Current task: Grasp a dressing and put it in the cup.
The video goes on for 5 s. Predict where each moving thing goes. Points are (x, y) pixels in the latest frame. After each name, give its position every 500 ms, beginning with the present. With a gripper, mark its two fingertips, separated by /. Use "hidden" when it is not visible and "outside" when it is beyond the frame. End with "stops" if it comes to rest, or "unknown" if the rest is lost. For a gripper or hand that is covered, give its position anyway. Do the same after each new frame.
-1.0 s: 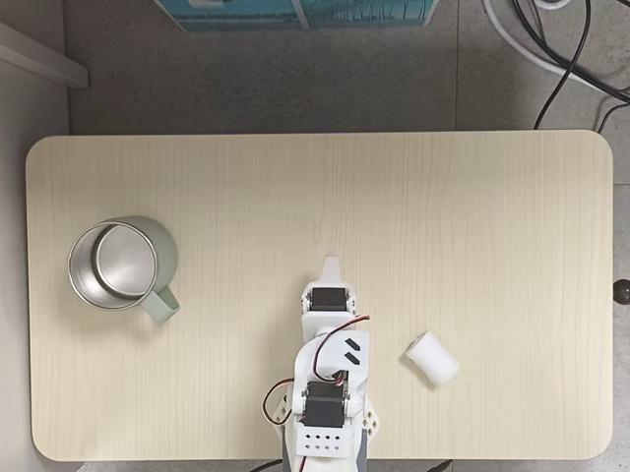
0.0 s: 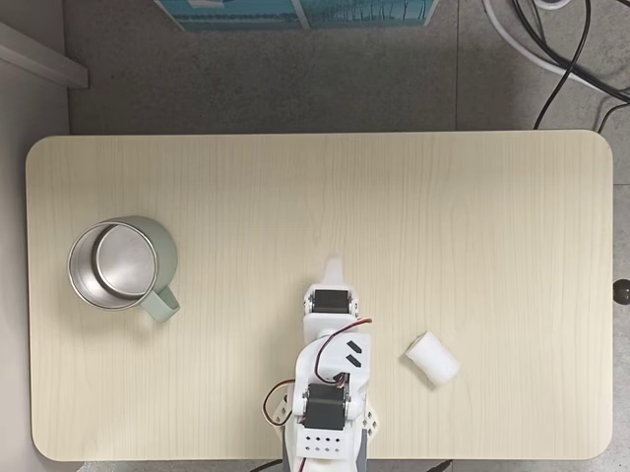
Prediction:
white gauze roll: (432, 359) (432, 359) (432, 359) (432, 359) (429, 362) (428, 361) (427, 357) (401, 296) (287, 248) hidden hidden
white robot gripper: (334, 255)/(334, 262) (358, 275)/(357, 284) (454, 304)/(439, 340) (472, 331)/(442, 383) (452, 335)/(427, 381) (440, 342)/(421, 378) (433, 343)/(423, 369) (405, 283)/(398, 306) (269, 235)/(274, 259) (181, 235)/(198, 265) (92, 235)/(122, 271)

